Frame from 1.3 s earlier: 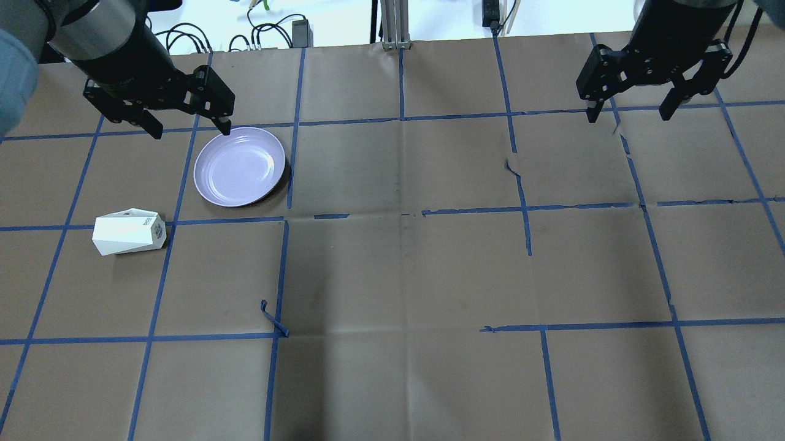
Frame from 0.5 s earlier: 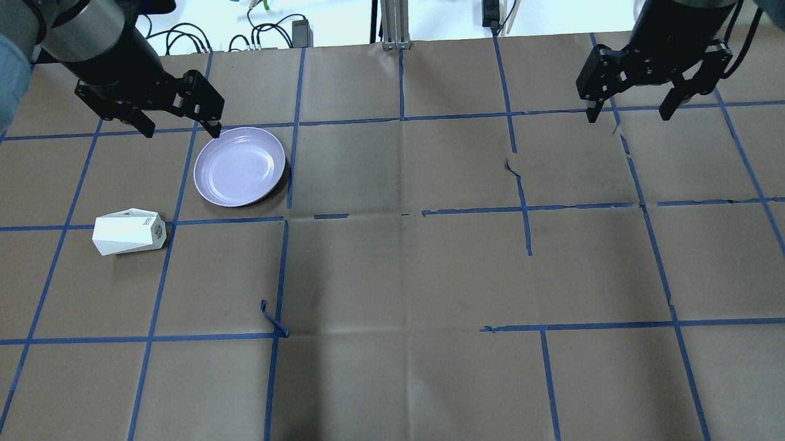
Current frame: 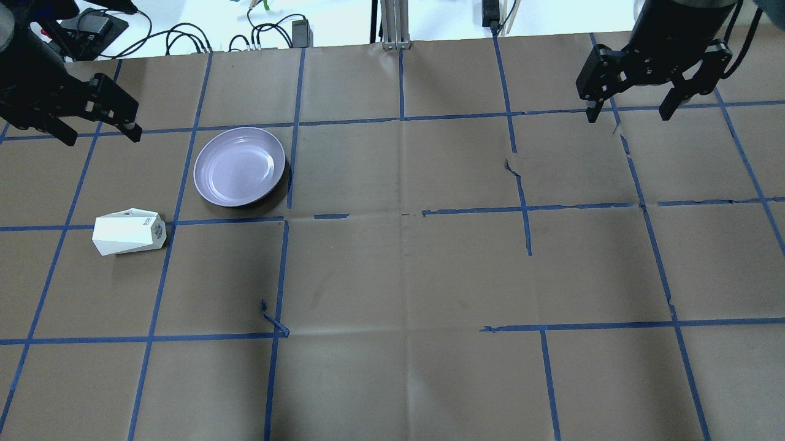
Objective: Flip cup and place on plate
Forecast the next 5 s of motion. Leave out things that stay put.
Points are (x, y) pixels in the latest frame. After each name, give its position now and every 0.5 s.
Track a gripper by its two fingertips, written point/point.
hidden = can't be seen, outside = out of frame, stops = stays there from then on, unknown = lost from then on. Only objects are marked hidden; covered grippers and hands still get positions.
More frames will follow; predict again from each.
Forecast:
white faceted cup: (129, 232) (129, 232) (129, 232) (129, 232) (129, 232) (129, 232) (125, 225) (117, 203) (137, 168) (179, 142) (217, 148)
robot's left gripper: (75, 142)/(136, 138) (3, 165)/(53, 164) outside/(28, 191) (35, 209)/(55, 203) (79, 218)/(90, 211) (104, 228)/(110, 222) (109, 222)/(110, 221) (103, 193)/(104, 193) (133, 158)/(135, 158) (188, 135)/(190, 136) (230, 142)/(231, 143)

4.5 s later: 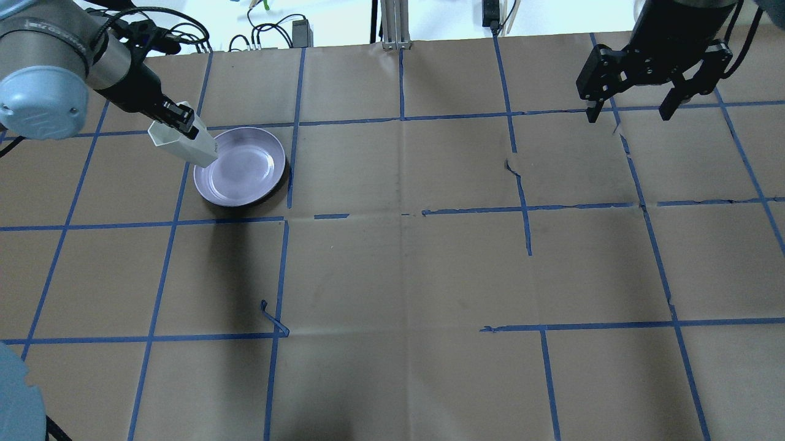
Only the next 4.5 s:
white faceted cup: (183, 140) (220, 149) (224, 162) (227, 164) stops
robot's left gripper: (192, 135)/(194, 135) (232, 144)/(233, 145) (235, 160)/(237, 161) (238, 160)/(239, 160) (239, 161)/(241, 161) (229, 151)/(248, 162) (213, 137)/(253, 149) (199, 141)/(253, 147) (172, 143)/(234, 147) (167, 131)/(230, 134)

